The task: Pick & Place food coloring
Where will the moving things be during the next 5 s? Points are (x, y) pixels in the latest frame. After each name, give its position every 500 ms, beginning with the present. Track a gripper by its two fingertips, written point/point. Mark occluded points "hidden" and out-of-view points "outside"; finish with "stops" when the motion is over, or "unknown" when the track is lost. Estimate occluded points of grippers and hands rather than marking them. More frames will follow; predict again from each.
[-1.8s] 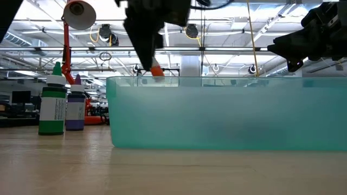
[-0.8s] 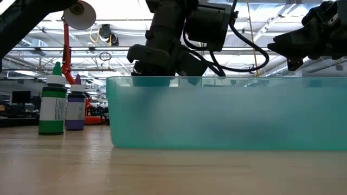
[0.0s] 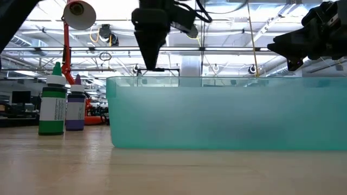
robot's left gripper: (150, 72)/(148, 72) (128, 100)/(133, 99) (113, 109)/(119, 110) (111, 119)/(118, 119) (113, 120)/(120, 121) (114, 120)/(118, 121) (114, 109)/(115, 109) (143, 55)/(144, 53) (172, 88)/(172, 88) (185, 104)/(185, 104) (178, 120)/(178, 120)

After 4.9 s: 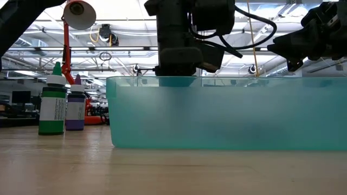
robot's left gripper: (178, 120)/(178, 120) (177, 104)/(179, 102) (144, 78)/(148, 79) (132, 109)/(137, 111) (128, 116)/(133, 118) (128, 116)/(132, 118) (127, 116)/(132, 118) (121, 121)/(125, 123) (127, 120)/(131, 122) stops

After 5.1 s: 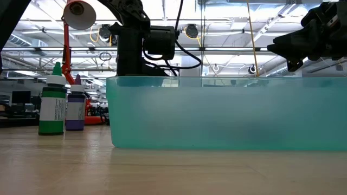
robot's left gripper: (127, 119)/(128, 120) (139, 58)/(139, 57) (158, 78)/(158, 77) (166, 108)/(166, 108) (163, 122)/(164, 123) (182, 65)/(187, 61) (178, 7)/outside (161, 34)/(161, 26) (158, 45)/(159, 37) (157, 43)/(156, 33) (156, 45)/(156, 33)
robot's right gripper: (271, 45)/(267, 50) (271, 45)/(267, 50) (271, 45)/(267, 50) (271, 45)/(267, 50) (271, 45)/(267, 50) (277, 39)/(272, 46) (290, 15)/(283, 25) (278, 9)/(273, 19) (280, 19)/(275, 29) (296, 77)/(293, 84) (319, 128)/(314, 131)

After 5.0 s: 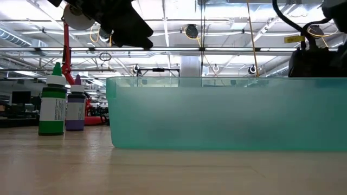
translucent teal plastic bin: (234, 113) (229, 113) (223, 113) (220, 113) stops
robot's right gripper: (319, 128)/(314, 131) (284, 129)/(284, 131) (267, 126)/(269, 126) (260, 127)/(261, 125) (256, 122)/(257, 119) (255, 121)/(256, 119) (258, 112)/(258, 107) (254, 123)/(255, 119) (257, 129)/(257, 126) (260, 127)/(260, 124) (258, 125)/(258, 124)

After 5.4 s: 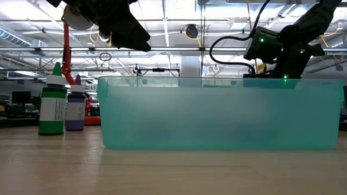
small orange food coloring bottle: hidden hidden (227, 67) (228, 67) (228, 67) (226, 66) (223, 65) (213, 43) (204, 29) (202, 33) (202, 35)
robot's left gripper: (154, 48)/(153, 39) (159, 45)/(162, 34) (189, 53)/(190, 41) (226, 63)/(231, 53) (226, 67)/(231, 59) (226, 68)/(230, 62) (225, 63)/(226, 62) (219, 50)/(219, 48) (201, 28)/(201, 25) (200, 33)/(200, 30) (200, 34)/(200, 32)
robot's right gripper: (257, 125)/(257, 124) (245, 97)/(245, 97) (234, 74)/(234, 74) (234, 72)/(233, 72) (235, 70)/(234, 70) (235, 70)/(234, 70) (235, 68)/(234, 70) (240, 68)/(238, 70) (215, 40)/(216, 42) (207, 28)/(207, 32) (204, 33)/(204, 35)

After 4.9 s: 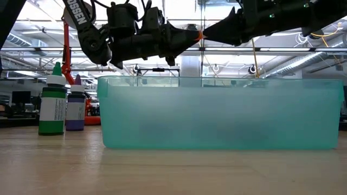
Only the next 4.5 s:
small orange food coloring bottle: (202, 35) (202, 35) (216, 30) (229, 25) (292, 74) (291, 102) (295, 118) (296, 123) (298, 127) (298, 128)
robot's left gripper: (200, 34)/(200, 32) (200, 35)/(200, 32) (197, 29)/(193, 17) (185, 38)/(176, 19) (184, 42)/(175, 24) (184, 43)/(176, 24) (184, 43)/(176, 24) (184, 43)/(175, 24) (179, 34)/(169, 14) (132, 27)/(126, 6)
robot's right gripper: (204, 32)/(204, 35) (204, 34)/(204, 35) (209, 30)/(208, 31) (236, 21)/(234, 23) (296, 71)/(291, 72) (295, 93)/(290, 94) (299, 107)/(293, 108) (307, 105)/(290, 108) (271, 38)/(263, 45) (255, 14)/(252, 18)

